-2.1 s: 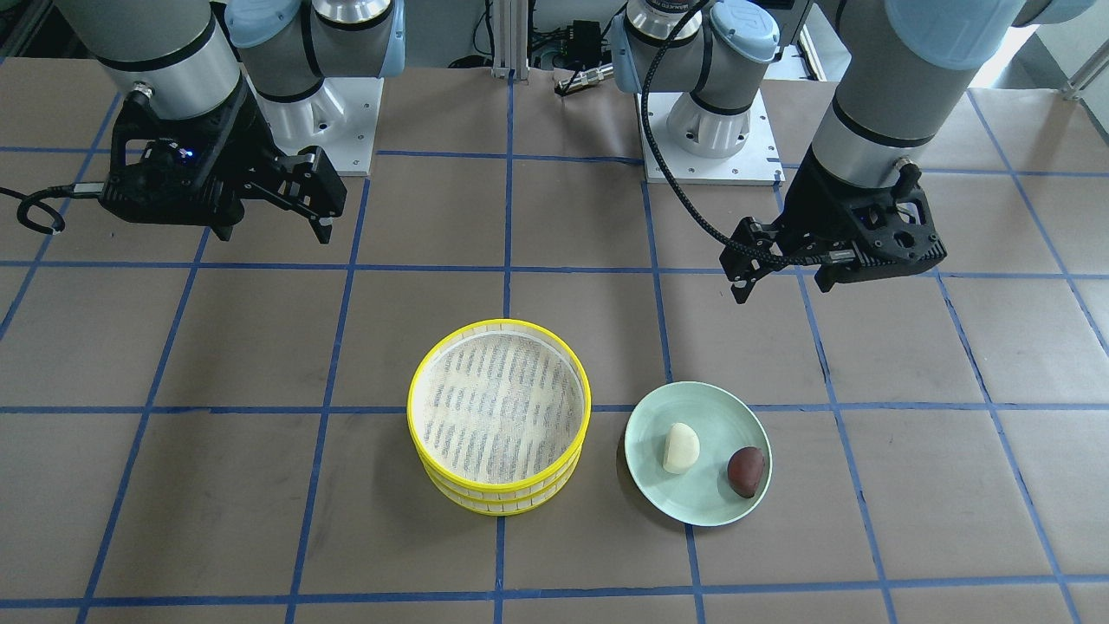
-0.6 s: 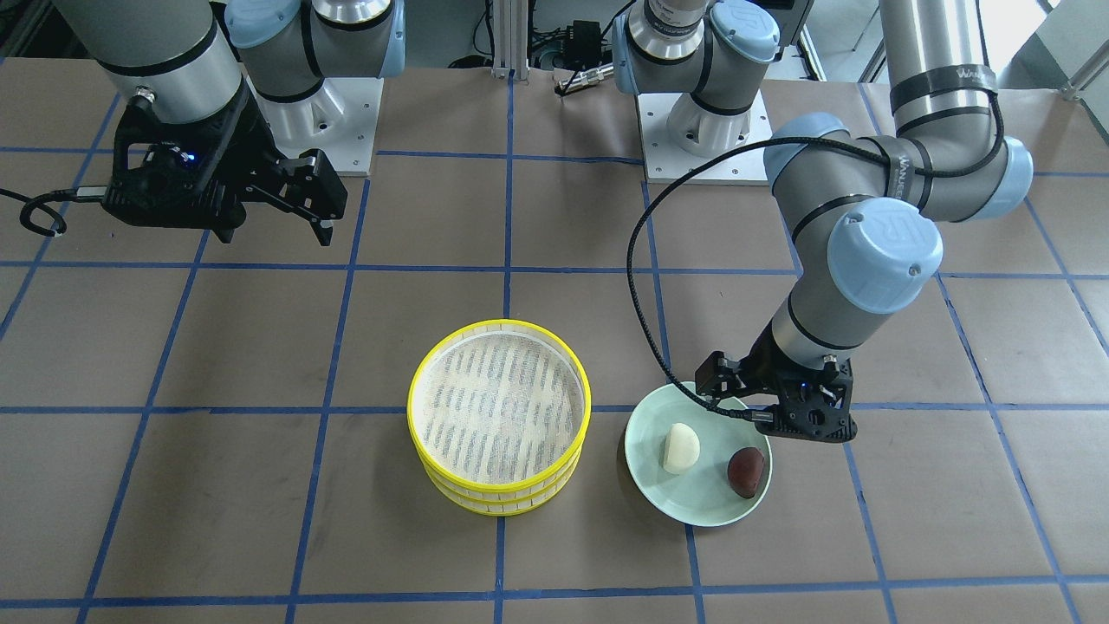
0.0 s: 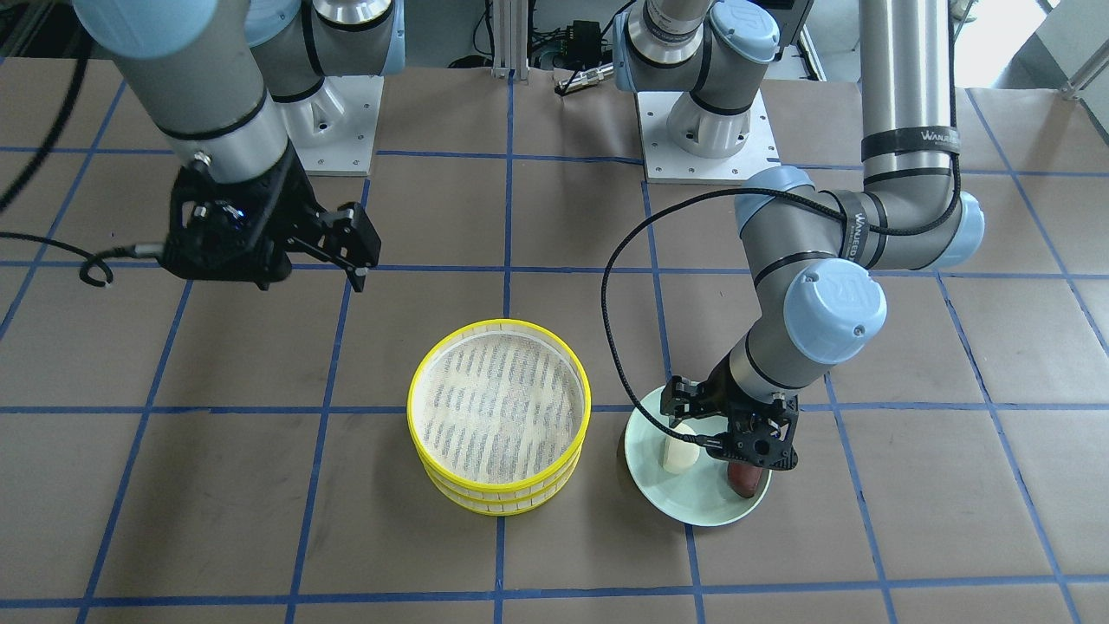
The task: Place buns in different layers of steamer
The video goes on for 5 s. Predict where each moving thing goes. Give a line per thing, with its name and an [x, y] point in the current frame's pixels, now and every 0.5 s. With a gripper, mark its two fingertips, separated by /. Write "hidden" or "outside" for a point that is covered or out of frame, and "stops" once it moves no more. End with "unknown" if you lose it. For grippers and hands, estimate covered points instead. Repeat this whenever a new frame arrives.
yellow-rimmed steamer layer: [499, 411] [499, 411] [499, 411] [499, 411] [500, 408] [502, 402] [502, 396] [462, 380] [419, 356] [366, 312] [312, 269]
white bun: [681, 447] [681, 447] [681, 447] hidden hidden hidden [712, 431] [708, 428] [687, 422] [616, 413] [546, 403]
robot's left gripper: [730, 431]/[672, 421] [718, 448]/[669, 439] [713, 459]/[666, 450] [693, 458]/[686, 457] [712, 435]/[706, 434] [720, 427]/[714, 426] [720, 427]/[714, 426] [719, 428]/[713, 427] [700, 421]/[694, 420] [619, 409]/[613, 409] [545, 396]/[540, 395]
robot's right gripper: [359, 288]/[274, 286] [426, 364]/[350, 361] [439, 393]/[369, 390] [443, 395]/[375, 391] [447, 396]/[387, 392] [436, 395]/[408, 395] [419, 396]/[413, 396] [383, 393]/[376, 393] [316, 355]/[309, 355] [205, 266]/[196, 266] [193, 251]/[184, 252]

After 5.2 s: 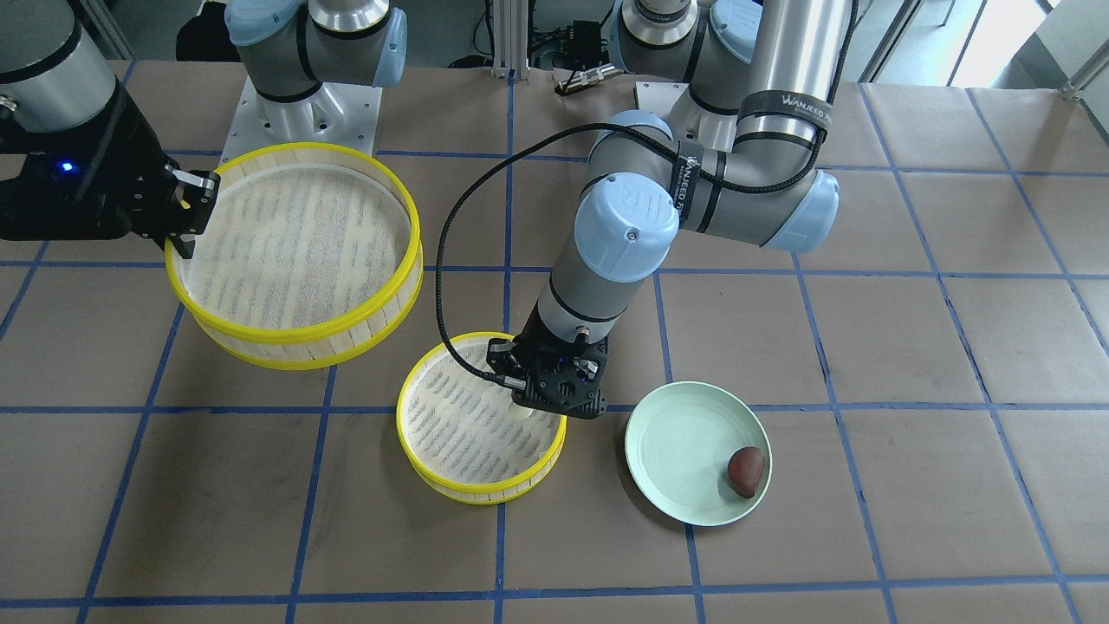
yellow-rimmed steamer layer: [295, 255] [285, 256] [275, 256] [273, 257] [285, 266] [372, 326] [455, 382] [462, 389] [469, 397] stops
white bun: [523, 400] [526, 409] [528, 418] [501, 436] [466, 456] hidden hidden hidden hidden hidden hidden
robot's left gripper: [529, 399]/[523, 398] [518, 406]/[497, 402] [542, 405]/[475, 392] [542, 403]/[473, 391] [591, 419]/[521, 405] [724, 450]/[652, 440] [788, 457]/[717, 447] [782, 468]/[716, 459] [775, 467]/[714, 459] [759, 467]/[725, 462] [750, 456]/[742, 455]
robot's right gripper: [191, 252]/[182, 252] [172, 254]/[163, 254] [169, 255]/[160, 255] [169, 255]/[160, 256] [173, 256]/[164, 257] [248, 304]/[240, 304] [364, 371]/[356, 371] [389, 389]/[382, 389] stops

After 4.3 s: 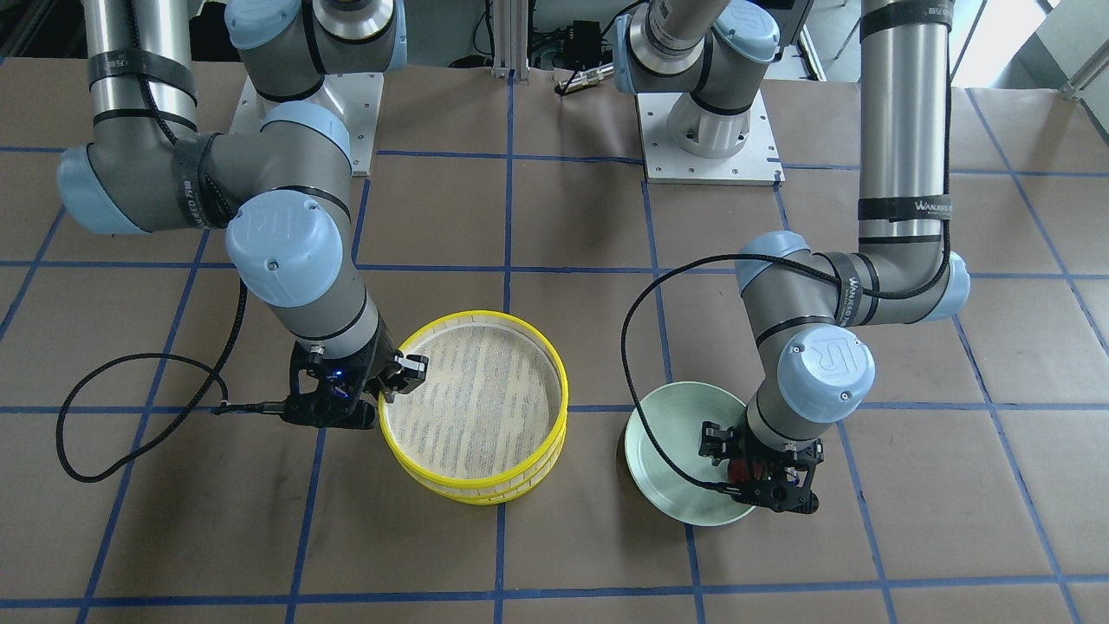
dark brown bun: [747, 470] hidden hidden [740, 442] [738, 440] [736, 438] [735, 437] [733, 436] [695, 426] [623, 410] [550, 393]
robot's left gripper: [772, 467]/[714, 458] [750, 464]/[736, 462] [754, 441]/[746, 440] [746, 427]/[739, 426] [740, 423]/[732, 422] [740, 422]/[732, 421] [740, 422]/[732, 421] [740, 423]/[732, 422] [709, 416]/[701, 415] [581, 387]/[572, 386] [518, 369]/[510, 368]
robot's right gripper: [391, 394]/[384, 394] [393, 391]/[387, 391] [395, 389]/[389, 388] [397, 388]/[391, 388] [398, 387]/[391, 387] [399, 387]/[391, 386] [402, 388]/[388, 386] [405, 388]/[363, 384] [334, 319]/[273, 315] [263, 252]/[188, 248] [265, 249]/[189, 245]

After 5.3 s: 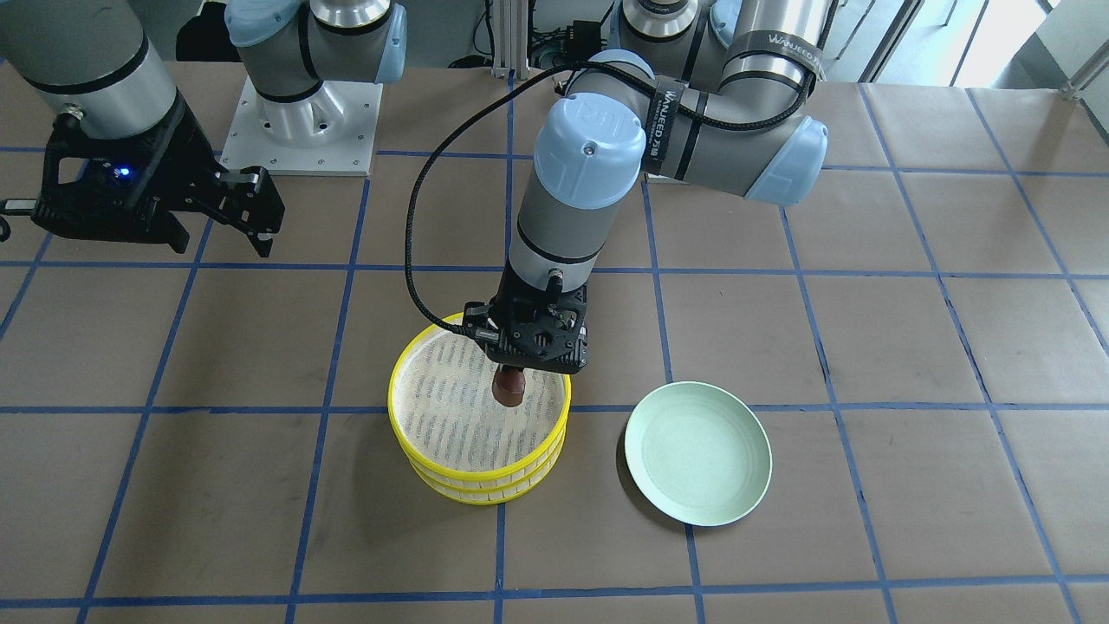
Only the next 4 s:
dark brown bun: [508, 383] [511, 373] [516, 364] [529, 366] stops
robot's left gripper: [515, 372]/[506, 371] [540, 376]/[482, 367] [548, 376]/[474, 364] [591, 384]/[515, 373] [718, 397]/[641, 396] [803, 325]/[724, 333] [806, 267]/[727, 275] [805, 260]/[726, 268] [804, 258]/[724, 266]

